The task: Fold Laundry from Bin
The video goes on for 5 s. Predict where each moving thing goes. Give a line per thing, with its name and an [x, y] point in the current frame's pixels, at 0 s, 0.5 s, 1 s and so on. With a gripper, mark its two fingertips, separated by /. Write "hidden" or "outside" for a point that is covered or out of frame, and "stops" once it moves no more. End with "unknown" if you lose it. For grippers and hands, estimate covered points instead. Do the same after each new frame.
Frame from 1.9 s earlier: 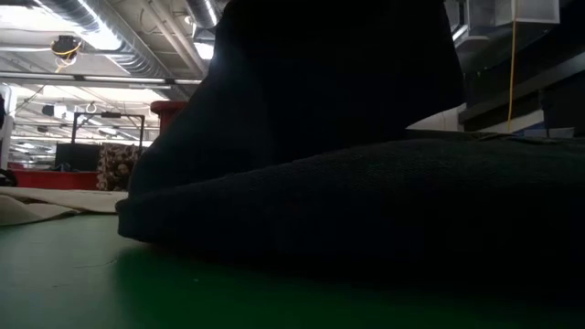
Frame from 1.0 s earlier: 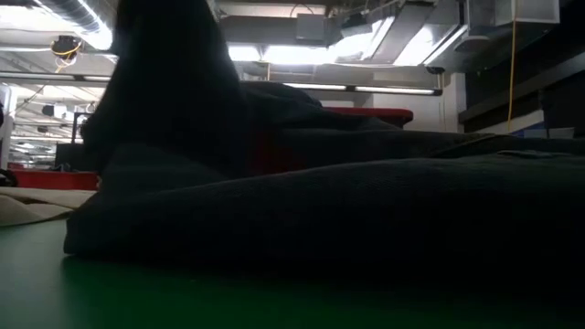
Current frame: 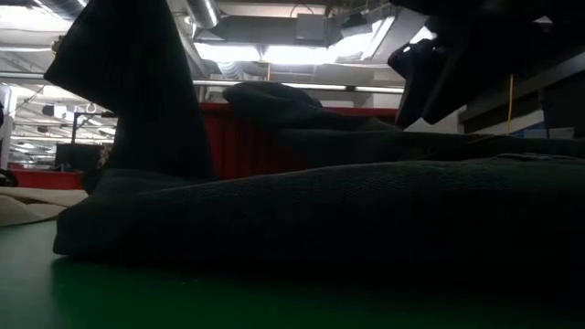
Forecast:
dark blue jeans: [311, 187] [311, 187] [311, 187] [309, 180] [307, 173] [302, 170] [302, 174] [302, 174] [302, 175] [303, 166] [306, 119]
right gripper: [397, 129]/[426, 123] [423, 143]/[443, 144] [446, 160]/[456, 162] [463, 148]/[473, 149] [479, 135]/[491, 137] [489, 123]/[501, 125] outside outside [305, 194]/[336, 218] [365, 180]/[387, 187] [419, 68]/[434, 69]

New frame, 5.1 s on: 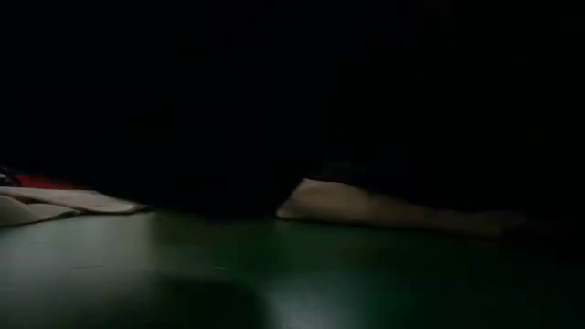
dark blue jeans: [306, 110] [306, 123] [320, 142] [323, 148] [326, 151] [327, 151] [327, 151] [325, 150] [317, 144] [299, 124] [305, 102]
left gripper: outside [23, 96]/[14, 96] [8, 161]/[0, 161] [18, 142]/[2, 136] [26, 95]/[10, 87] [20, 89]/[11, 86] [9, 149]/[0, 149] [11, 181]/[1, 181] [13, 148]/[4, 148] [23, 64]/[14, 64] outside

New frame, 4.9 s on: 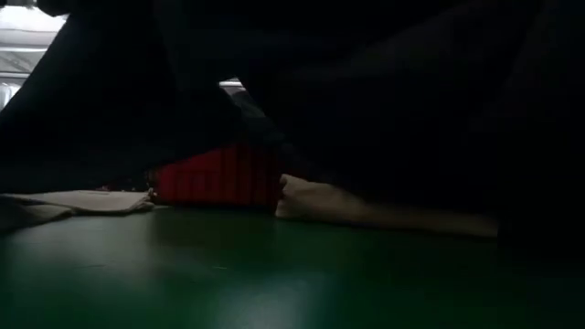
dark blue jeans: [306, 101] [301, 106] [297, 111] [296, 124] [292, 147] [292, 150] [295, 151] [297, 151] [279, 210] stops

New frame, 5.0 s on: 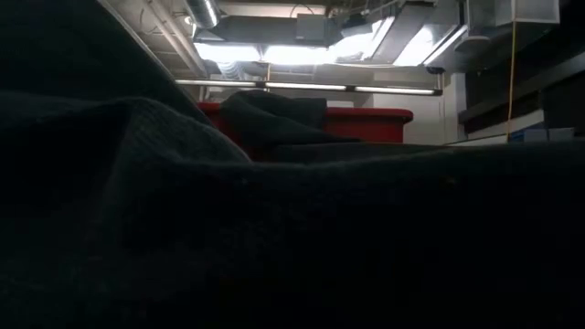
dark blue jeans: [279, 210] [279, 210] [279, 207] [282, 199] [283, 196] [281, 204] [279, 206] [279, 207] [278, 208] [272, 213] [268, 211]

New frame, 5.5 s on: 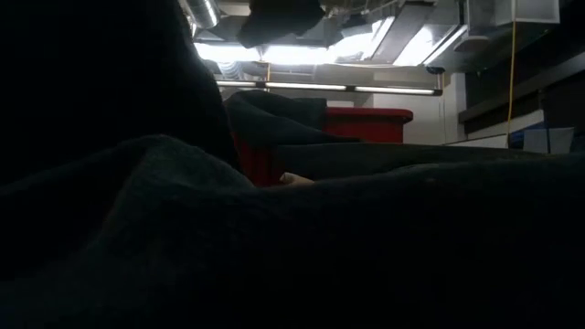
dark blue jeans: [265, 206] [265, 206] [265, 206] [265, 206] [265, 206] [265, 206] [274, 219] [279, 224] [279, 224] [277, 223] [274, 219]
right gripper: outside outside outside outside [146, 46]/[154, 51] [142, 78]/[149, 82] [175, 108]/[182, 112] [217, 159]/[223, 162] [181, 93]/[187, 99] [207, 116]/[218, 121] [341, 187]/[367, 187]

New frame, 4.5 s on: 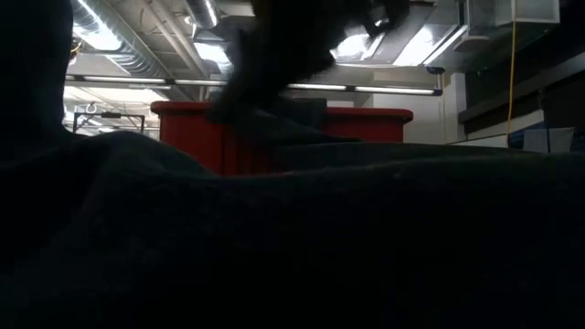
dark blue jeans: [277, 223] [274, 219] [270, 199] [270, 197] [276, 188] [282, 179] [288, 169] [288, 183] [288, 194] stops
right gripper: [207, 116]/[218, 121] [341, 187]/[367, 187] [340, 203]/[353, 203] [335, 196]/[353, 196] outside outside outside outside outside [373, 154]/[405, 175] [356, 182]/[393, 190]

